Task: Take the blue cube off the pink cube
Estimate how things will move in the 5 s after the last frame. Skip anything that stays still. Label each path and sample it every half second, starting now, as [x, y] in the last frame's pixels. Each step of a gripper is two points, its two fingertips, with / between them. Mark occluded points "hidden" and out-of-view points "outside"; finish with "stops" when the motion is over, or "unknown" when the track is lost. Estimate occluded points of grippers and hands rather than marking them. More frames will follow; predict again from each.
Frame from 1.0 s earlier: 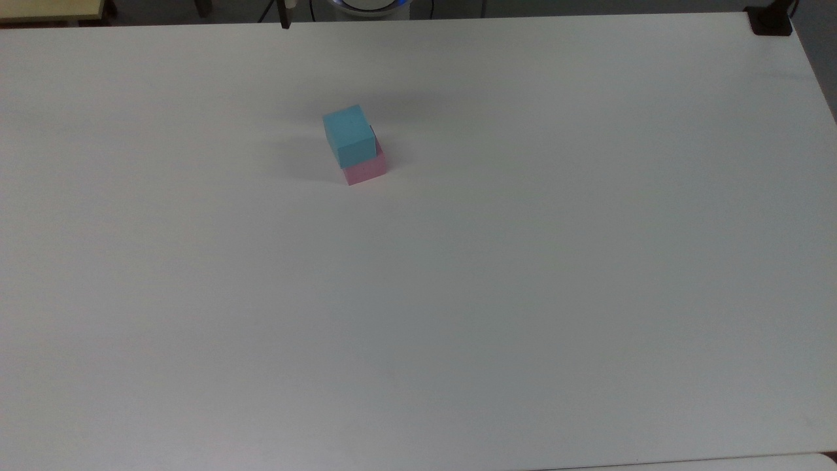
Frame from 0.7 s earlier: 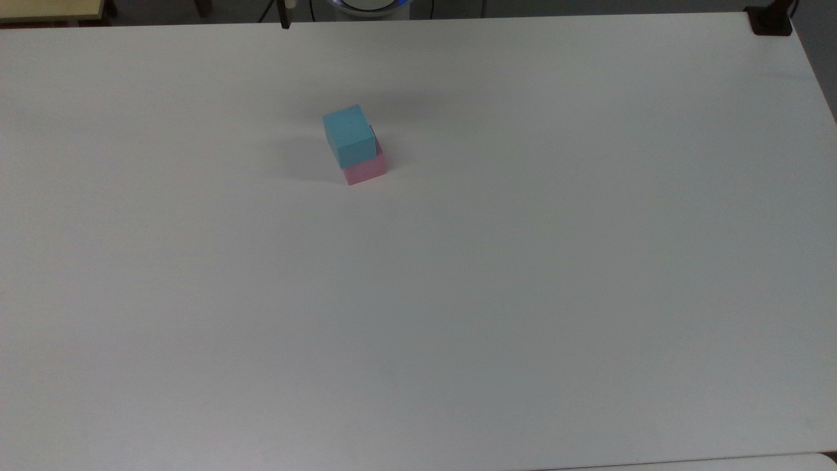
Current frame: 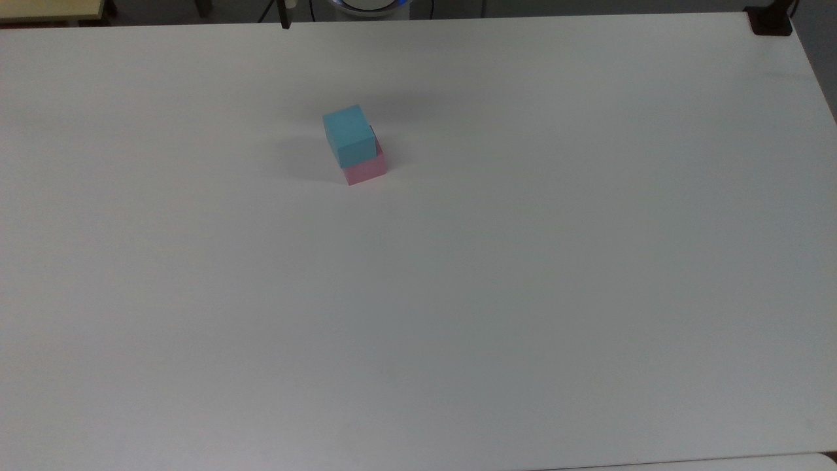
blue cube: [349, 136] [349, 136] [349, 136] [349, 136] [349, 136] [354, 132] [287, 96] [220, 140] [219, 186] [242, 225] [242, 225]
gripper: [207, 10]/[281, 15] [215, 25]/[290, 22] [260, 70]/[326, 54] [314, 101]/[370, 81] [333, 127]/[387, 110] [343, 129]/[377, 118] [270, 91]/[305, 80] [189, 124]/[227, 117] [226, 202]/[260, 197] [213, 218]/[273, 213] [165, 119]/[233, 123]

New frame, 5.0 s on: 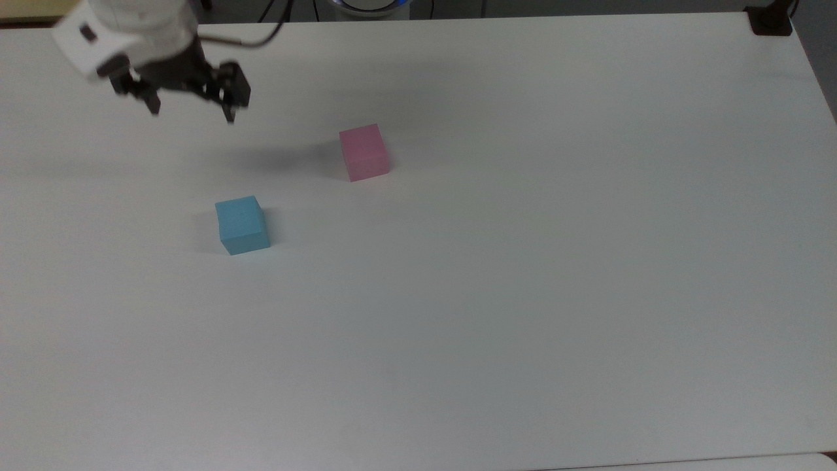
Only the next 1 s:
gripper: [165, 115]/[233, 119] outside outside

